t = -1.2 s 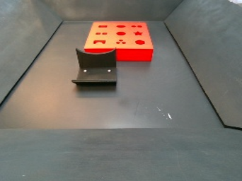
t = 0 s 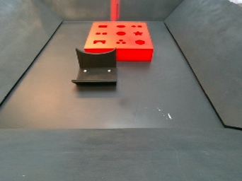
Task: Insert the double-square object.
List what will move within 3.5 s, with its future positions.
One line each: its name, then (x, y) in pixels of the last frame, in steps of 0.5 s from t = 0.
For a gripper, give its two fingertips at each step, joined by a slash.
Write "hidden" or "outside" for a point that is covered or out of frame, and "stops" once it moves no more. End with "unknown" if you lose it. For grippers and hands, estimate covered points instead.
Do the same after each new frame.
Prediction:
red double-square peg: (115, 8) (108, 10) (102, 12) (99, 14) (98, 16) (99, 17) (99, 18) (102, 21)
robot gripper: outside outside (105, 8)/(101, 6) (100, 11)/(99, 9) (98, 13)/(98, 11) (99, 14)/(98, 12) (99, 15)/(99, 13) (103, 20)/(102, 17)

